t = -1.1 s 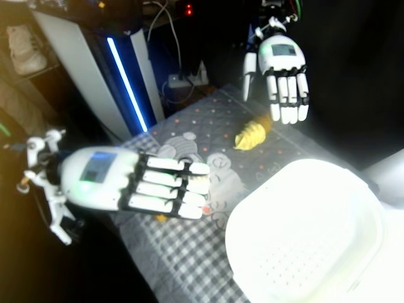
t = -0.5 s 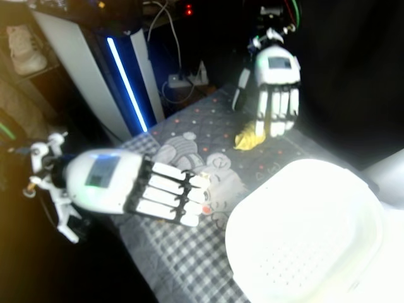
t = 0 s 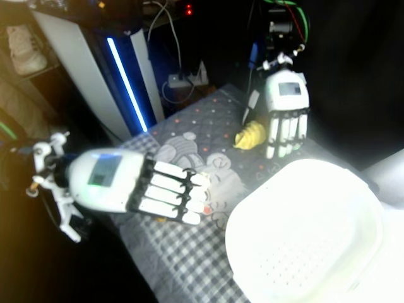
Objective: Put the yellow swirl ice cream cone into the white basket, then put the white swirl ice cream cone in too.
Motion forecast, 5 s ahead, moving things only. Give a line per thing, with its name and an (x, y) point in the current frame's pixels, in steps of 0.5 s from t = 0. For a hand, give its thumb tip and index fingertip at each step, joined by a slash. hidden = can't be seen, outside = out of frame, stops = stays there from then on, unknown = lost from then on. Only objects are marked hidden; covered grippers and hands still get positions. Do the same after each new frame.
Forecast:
yellow swirl ice cream cone: (255, 133) (270, 128) (285, 124) (301, 128) (324, 170) (327, 182) stops
left robot hand: (163, 178)/(210, 182) (164, 178)/(210, 182) (166, 178)/(210, 182) (168, 178)/(210, 182) (174, 179)/(215, 183) (177, 175)/(217, 179) (175, 170)/(219, 163) (176, 168)/(220, 156) (183, 177)/(224, 174) (183, 184)/(213, 185) (179, 188)/(208, 190)
right robot hand: (244, 124)/(269, 158) (259, 118)/(286, 152) (273, 113)/(302, 146) (288, 118)/(319, 150) (304, 164)/(338, 192) (291, 173)/(347, 217) (265, 132)/(331, 157) (241, 98)/(297, 107) (235, 82)/(295, 84) (237, 81)/(296, 81) (238, 84)/(293, 85)

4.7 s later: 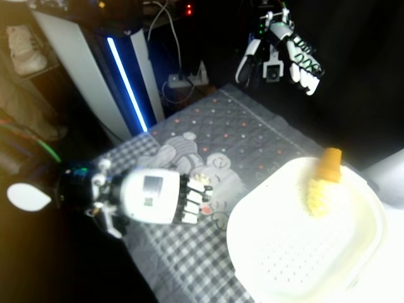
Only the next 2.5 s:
white swirl ice cream cone: (181, 196) (179, 202) hidden (297, 231) (295, 240) (285, 223)
left robot hand: (181, 186)/(206, 187) (177, 190)/(209, 192) (243, 184)/(292, 155) (302, 210)/(371, 188) (307, 206)/(372, 199) (199, 107)/(321, 29)
right robot hand: (238, 82)/(295, 81) (238, 85)/(292, 87) (233, 86)/(287, 91) (233, 87)/(287, 94) (234, 89)/(288, 97) (235, 82)/(290, 87)

